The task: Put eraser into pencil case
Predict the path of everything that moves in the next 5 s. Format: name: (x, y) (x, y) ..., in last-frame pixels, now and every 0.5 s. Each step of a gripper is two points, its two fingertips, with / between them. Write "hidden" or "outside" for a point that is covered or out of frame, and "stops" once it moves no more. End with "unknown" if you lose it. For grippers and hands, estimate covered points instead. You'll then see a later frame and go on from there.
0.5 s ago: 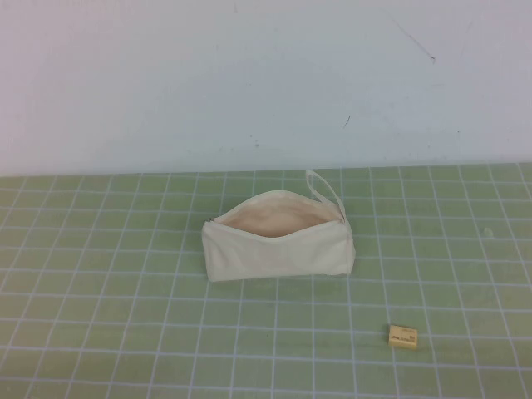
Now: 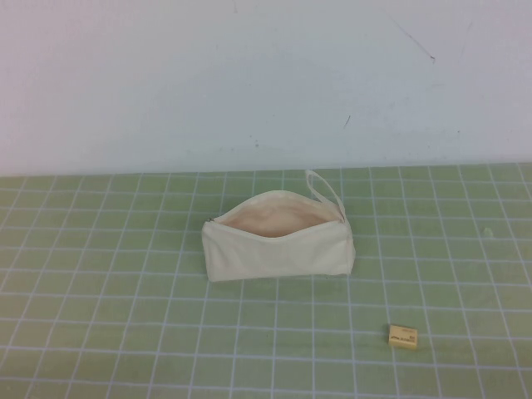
small yellow eraser: (403, 337) (403, 337) (403, 337) (403, 337) (403, 337) (403, 337) (403, 337) (403, 337) hidden (402, 336) (400, 302)
robot's right gripper: outside outside outside outside outside outside (517, 320)/(517, 320) (418, 332)/(428, 295) (401, 347)/(407, 310) (404, 340)/(407, 317) (404, 321)/(407, 306)

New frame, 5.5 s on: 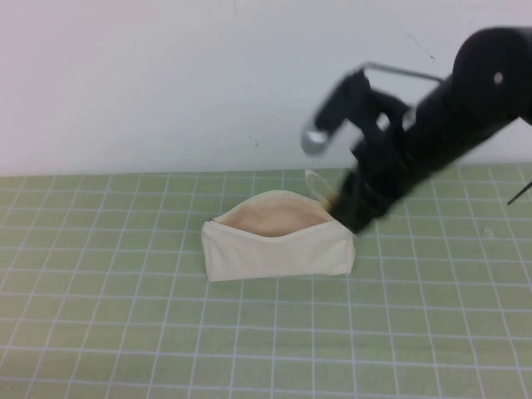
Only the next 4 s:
small yellow eraser: (338, 206) (284, 188) hidden hidden hidden hidden hidden hidden hidden
robot's right gripper: (337, 213)/(345, 200) (282, 195)/(293, 185) (282, 173)/(294, 162) (414, 124)/(414, 124) outside outside outside outside outside

